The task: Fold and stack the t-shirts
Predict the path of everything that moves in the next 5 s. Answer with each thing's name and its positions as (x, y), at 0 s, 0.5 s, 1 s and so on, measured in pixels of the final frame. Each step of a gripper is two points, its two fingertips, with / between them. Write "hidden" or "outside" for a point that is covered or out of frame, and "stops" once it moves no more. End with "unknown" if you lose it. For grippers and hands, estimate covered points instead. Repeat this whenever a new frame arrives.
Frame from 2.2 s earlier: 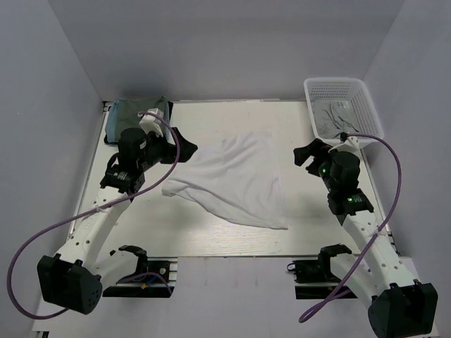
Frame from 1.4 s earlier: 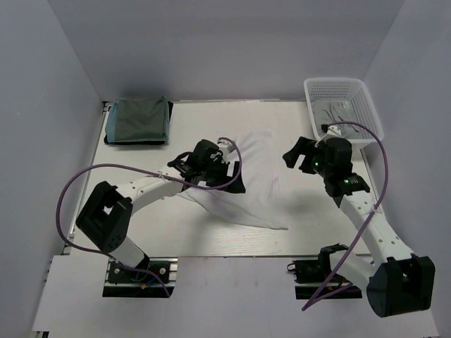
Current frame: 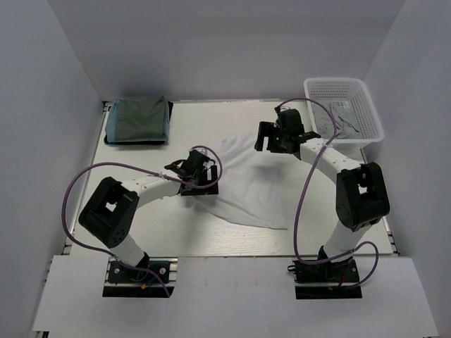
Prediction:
white t-shirt: (238, 180) (234, 167) (236, 152) (237, 144) (237, 140) (237, 140) (234, 147) (229, 164) (227, 169) (227, 169) (232, 165)
robot's left gripper: (194, 193)/(216, 192) (189, 166)/(209, 166) (197, 141)/(217, 146) (234, 166)/(253, 177) (245, 185)/(263, 196) (249, 186)/(255, 190) (226, 202)/(226, 202) (204, 212)/(204, 212) (198, 215)/(198, 215) (197, 215)/(197, 215) (196, 199)/(196, 199)
robot's right gripper: (256, 147)/(275, 149) (261, 153)/(281, 155) (266, 152)/(287, 154) (280, 153)/(300, 160) (294, 155)/(315, 164) (295, 157)/(316, 167) (285, 163)/(306, 170) (274, 154)/(294, 160) (280, 163)/(300, 168) (284, 171)/(296, 174) (291, 165)/(291, 165)

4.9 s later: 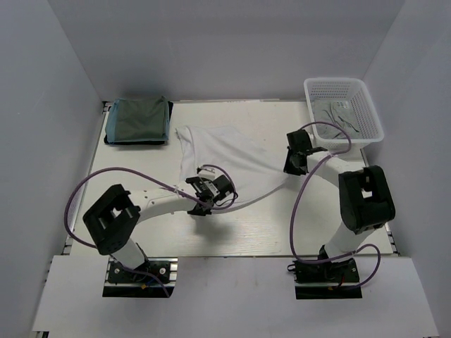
white t-shirt: (227, 168) (248, 153) (258, 146) (259, 156) (255, 172) (256, 192) (246, 168) (237, 155) (237, 155) (235, 157) (229, 172)
robot's left gripper: (195, 210)/(195, 210) (199, 137)/(199, 137) (181, 94)/(181, 94) (135, 111)/(135, 111) (146, 108)/(146, 108) (200, 123)/(200, 123) (194, 106)/(194, 106) (172, 100)/(191, 95) (186, 97)/(206, 94) (188, 132)/(208, 130) (177, 178)/(197, 171)
robot's right gripper: (290, 171)/(290, 171) (310, 115)/(310, 115) (372, 71)/(372, 71) (424, 87)/(424, 87) (404, 85)/(404, 85) (311, 89)/(311, 89) (289, 89)/(289, 89) (265, 87)/(280, 88) (257, 91)/(276, 91) (257, 165)/(274, 166) (264, 169)/(282, 173)

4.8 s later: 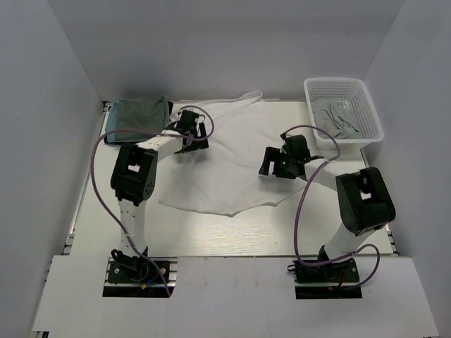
white t-shirt: (233, 161) (226, 188) (228, 193) (227, 192) (236, 193) (246, 194) (246, 193) (247, 193) (254, 191) stops
robot's left gripper: (184, 151)/(203, 148) (191, 219)/(212, 213) (199, 174)/(222, 170) (197, 166)/(218, 164) (195, 188)/(216, 185) (203, 190)/(224, 189) (189, 192)/(211, 190) (158, 204)/(180, 197) (149, 207)/(170, 199) (192, 197)/(214, 191) (215, 224)/(236, 224)
robot's right gripper: (260, 172)/(278, 175) (265, 156)/(284, 159) (263, 167)/(282, 170) (262, 184)/(279, 189) (275, 163)/(293, 169) (283, 142)/(303, 145) (271, 175)/(289, 179) (275, 174)/(293, 180) (287, 167)/(305, 177) (284, 165)/(301, 174) (280, 171)/(296, 179)

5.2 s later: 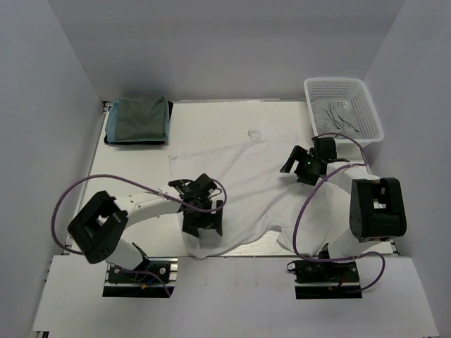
white t-shirt: (254, 191) (254, 191) (254, 191) (254, 189) (250, 176) (246, 161) stops
robot's left gripper: (199, 235)/(221, 234) (173, 242)/(197, 236) (185, 193)/(208, 189) (181, 168)/(201, 163) (181, 144)/(199, 139) (183, 129)/(202, 125) (171, 164)/(191, 156) (163, 211)/(182, 200) (173, 206)/(173, 206) stops
robot's right gripper: (281, 171)/(297, 179) (282, 171)/(299, 179) (281, 166)/(299, 171) (279, 161)/(299, 164) (278, 151)/(297, 155) (274, 140)/(293, 141) (278, 160)/(298, 164) (281, 181)/(299, 187) (282, 191)/(301, 198) (282, 215)/(300, 224) (280, 226)/(292, 234)

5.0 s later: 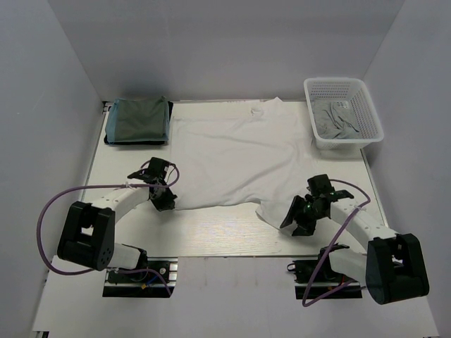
white t-shirt: (246, 161) (246, 162) (247, 165) (246, 160) (245, 152) stops
robot's left gripper: (173, 207)/(173, 207) (171, 209)/(171, 209) (171, 209)/(171, 209) (175, 191)/(175, 191) (174, 173)/(174, 173) (173, 165)/(173, 165) (162, 161)/(177, 146) (168, 167)/(184, 153) (158, 166)/(177, 152) (173, 167)/(190, 154) (177, 172)/(193, 160)
robot's right gripper: (281, 227)/(292, 234) (294, 225)/(294, 225) (302, 220)/(302, 220) (294, 197)/(294, 197) (293, 162)/(293, 162) (292, 148)/(292, 148) (282, 133)/(295, 138) (268, 154)/(284, 159) (244, 141)/(260, 146) (272, 152)/(291, 158) (290, 167)/(309, 176)

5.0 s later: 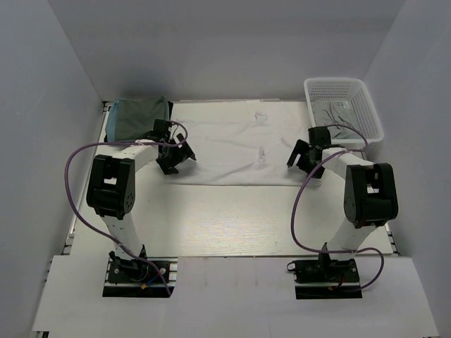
white t-shirt: (244, 149) (242, 168) (242, 182) (242, 182) (242, 182) (242, 182) (242, 182) (242, 182) (242, 182) (242, 188) (241, 194)
robot's left gripper: (177, 172)/(194, 160) (166, 197)/(184, 184) (158, 188)/(176, 175) (159, 158)/(177, 146) (173, 147)/(174, 146) (174, 147)/(174, 147) (176, 147)/(176, 147) (175, 146)/(175, 146) (172, 145)/(172, 145) (168, 153)/(168, 153) (167, 167)/(167, 167)
robot's right gripper: (290, 167)/(308, 175) (292, 184)/(310, 194) (290, 190)/(308, 198) (283, 147)/(302, 153) (278, 125)/(297, 128) (269, 124)/(287, 127) (277, 127)/(285, 128) (280, 134)/(280, 134) (290, 133)/(290, 133) (304, 145)/(304, 145) (305, 168)/(305, 168)

